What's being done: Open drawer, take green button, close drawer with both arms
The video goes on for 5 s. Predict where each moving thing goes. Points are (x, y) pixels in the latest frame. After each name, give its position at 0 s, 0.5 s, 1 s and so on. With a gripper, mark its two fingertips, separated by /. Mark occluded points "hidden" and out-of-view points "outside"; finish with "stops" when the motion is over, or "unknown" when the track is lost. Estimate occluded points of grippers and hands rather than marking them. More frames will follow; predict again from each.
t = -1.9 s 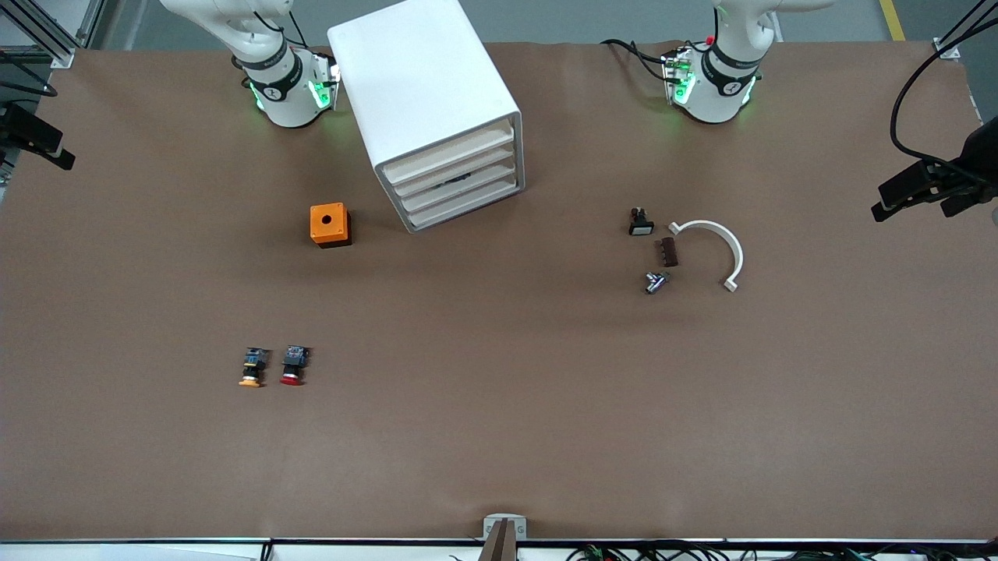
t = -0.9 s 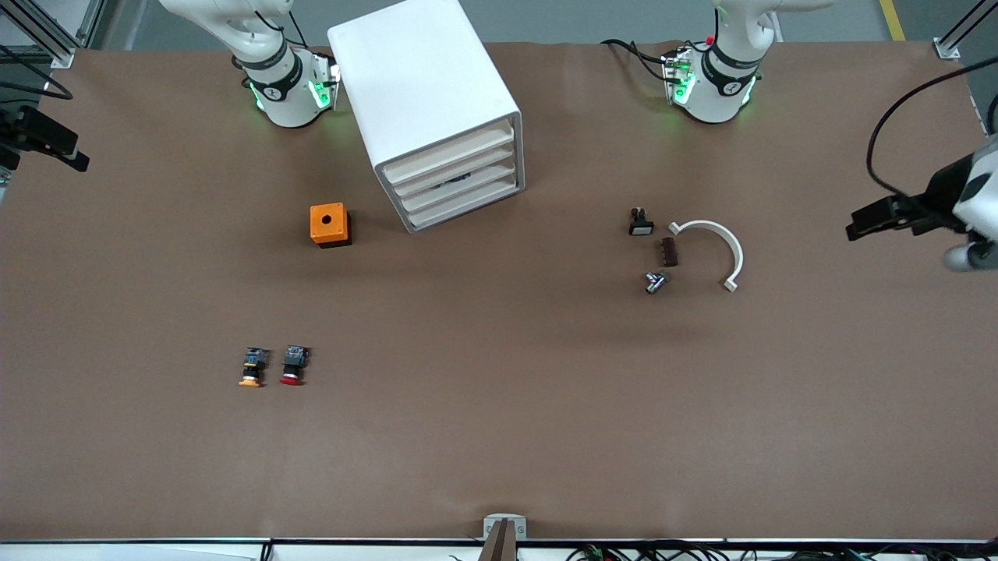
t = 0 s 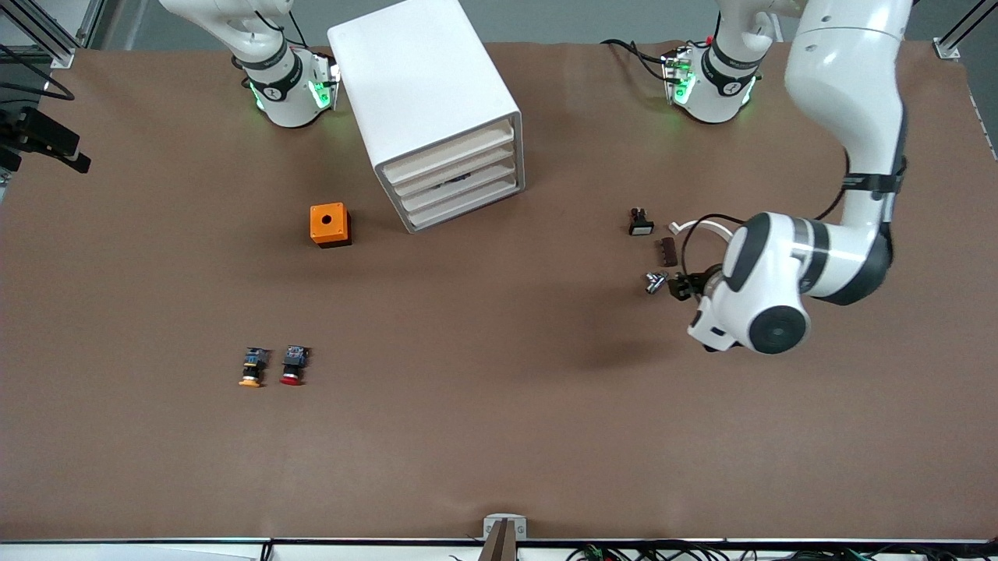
white drawer: (440, 140) (440, 140) (440, 140) (440, 140) (440, 140) (440, 140) (440, 140) (440, 140) (440, 142) (444, 149) (455, 172)
green push button: (452, 176) (452, 176) (452, 176) (452, 176) (452, 176) (452, 176) (452, 176) (452, 176) (453, 177) (456, 184) (469, 207)
robot's left gripper: (681, 276)/(726, 263) (591, 267)/(624, 235) (544, 265)/(554, 224) (512, 246)/(513, 212) (507, 223)/(507, 204) (497, 210)/(497, 194) (491, 189)/(490, 174) (490, 164)/(490, 155) (491, 163)/(491, 160) (495, 169)/(495, 167) (510, 197)/(510, 195)
robot's right gripper: (21, 166)/(86, 167) (22, 166)/(86, 167) (22, 166)/(86, 167) (22, 166)/(87, 168) (26, 173)/(90, 174) (73, 222)/(130, 224) (84, 232)/(140, 237) (134, 223)/(186, 240) (202, 214)/(249, 240) (309, 211)/(348, 243) (366, 214)/(400, 249)

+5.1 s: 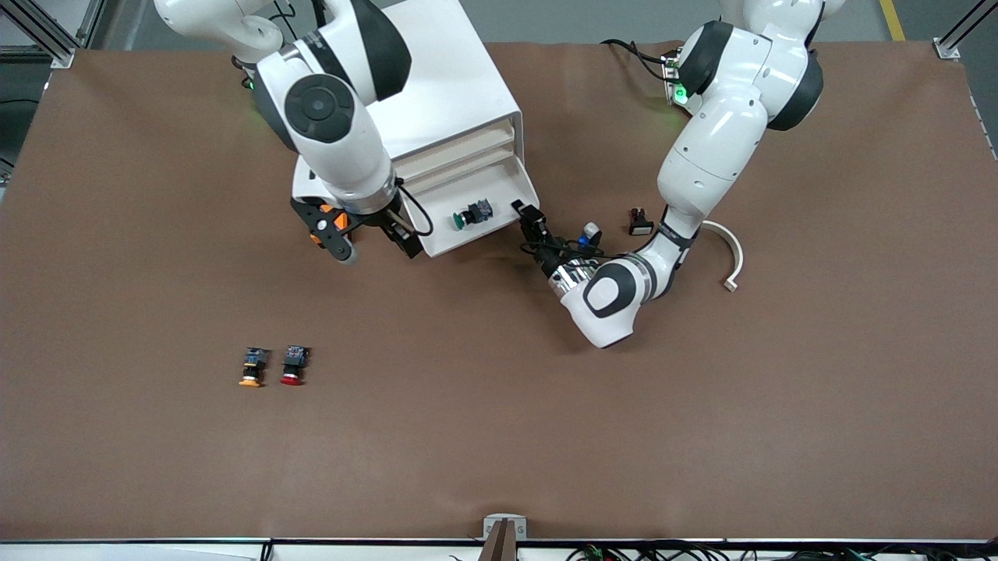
white drawer: (458, 179) (469, 204) stops
green push button: (472, 214) (483, 238) (483, 238) (483, 238) (483, 238) (483, 238) (483, 238) hidden hidden (367, 344) (351, 359)
robot's left gripper: (514, 203)/(514, 201) (528, 224)/(528, 221) (526, 231)/(528, 219) (538, 260)/(548, 236) (556, 282)/(577, 247) (574, 301)/(601, 268) (591, 344)/(619, 311) (580, 358)/(611, 329) (550, 352)/(585, 326) (522, 333)/(558, 310) (490, 305)/(528, 285)
robot's right gripper: (378, 213)/(410, 249) (429, 211)/(457, 247) (459, 214)/(484, 248) (465, 220)/(489, 254) (471, 224)/(492, 254) (477, 229)/(493, 250) (485, 232)/(495, 247) (453, 241)/(468, 255) (392, 293)/(411, 302) (366, 333)/(384, 338) (341, 350)/(359, 353)

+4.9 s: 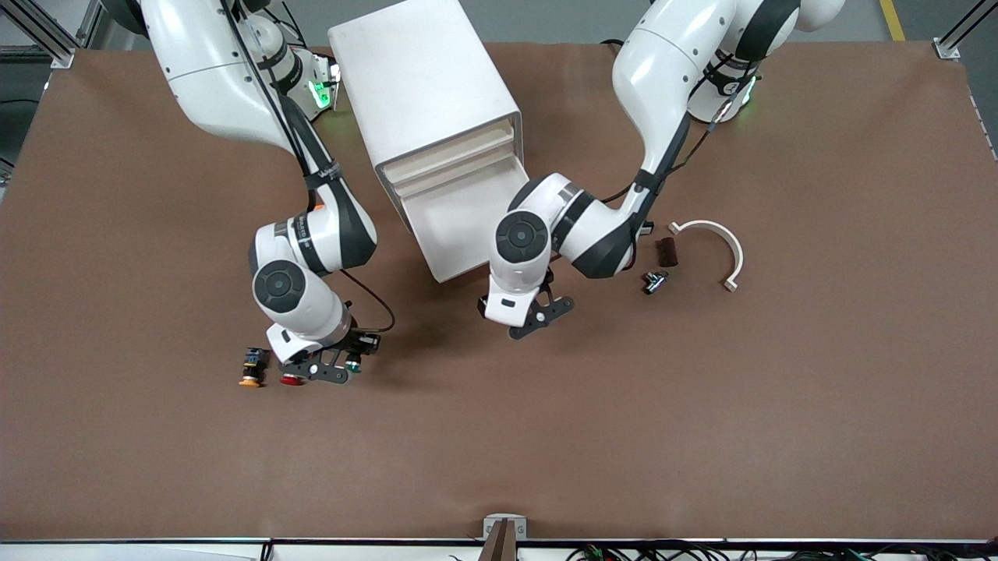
white drawer: (469, 204) (469, 204) (463, 191) (451, 167) (444, 151) (440, 142) stops
robot's left gripper: (495, 309)/(532, 289) (475, 286)/(513, 268) (464, 263)/(501, 247) (448, 241)/(484, 225) (436, 227)/(471, 210) (431, 216)/(465, 197) (434, 226)/(467, 205) (452, 260)/(489, 237) (553, 269)/(594, 237) (688, 232)/(740, 209) (808, 196)/(868, 184)
robot's right gripper: (347, 347)/(365, 351) (327, 361)/(345, 364) (328, 363)/(346, 366) (325, 362)/(347, 366) (311, 357)/(352, 364) (268, 336)/(315, 339) (141, 284)/(195, 282) (46, 237)/(109, 239) (53, 241)/(117, 241) (36, 243)/(104, 242) (27, 201)/(96, 201)

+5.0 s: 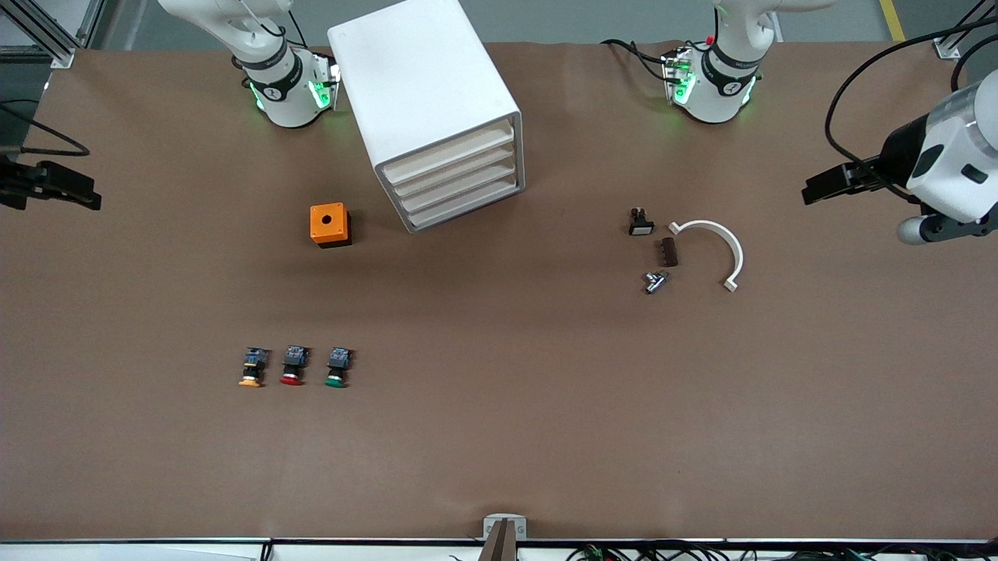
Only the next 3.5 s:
robot's left gripper: (805, 198)/(865, 185) (848, 205)/(907, 198) (885, 229)/(947, 220) (882, 235)/(944, 227) (878, 236)/(941, 229) (872, 230)/(935, 223) (870, 220)/(934, 213) (868, 220)/(932, 213)
robot's right gripper: (27, 202)/(97, 202) (18, 184)/(88, 184) (27, 181)/(94, 184) (27, 172)/(91, 175) (25, 174)/(89, 177) (15, 173)/(81, 177) stops

